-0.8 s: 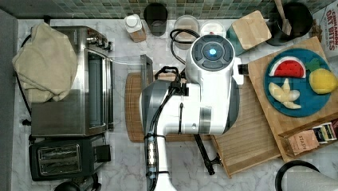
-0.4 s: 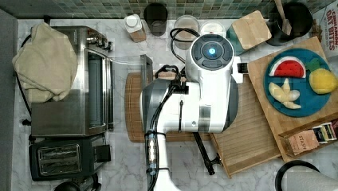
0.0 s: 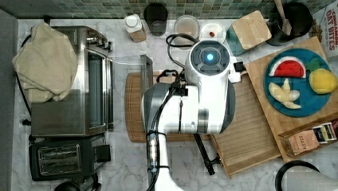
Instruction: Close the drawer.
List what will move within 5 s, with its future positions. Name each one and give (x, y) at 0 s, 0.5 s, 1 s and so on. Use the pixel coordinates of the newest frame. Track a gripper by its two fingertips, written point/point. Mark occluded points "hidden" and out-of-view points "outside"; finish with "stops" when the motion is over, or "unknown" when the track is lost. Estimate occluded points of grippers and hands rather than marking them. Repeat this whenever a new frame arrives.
gripper: (200, 89)/(195, 86) (189, 95)/(185, 93) (176, 114)/(172, 113) (174, 122)/(169, 123) (177, 124)/(173, 125) (183, 138)/(179, 140) (189, 126)/(185, 128) (194, 124)/(190, 125) (195, 138)/(190, 140) (188, 134)/(183, 136) (196, 132)/(192, 134)

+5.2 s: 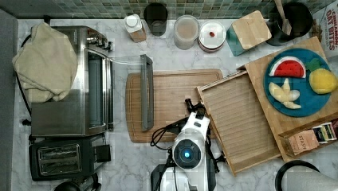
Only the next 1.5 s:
wooden drawer with black handle: (242, 121) (264, 112) (286, 103) (286, 103)
gripper: (198, 131)/(194, 132) (217, 121)/(213, 124) (246, 112)/(243, 113) (247, 111)/(243, 113)

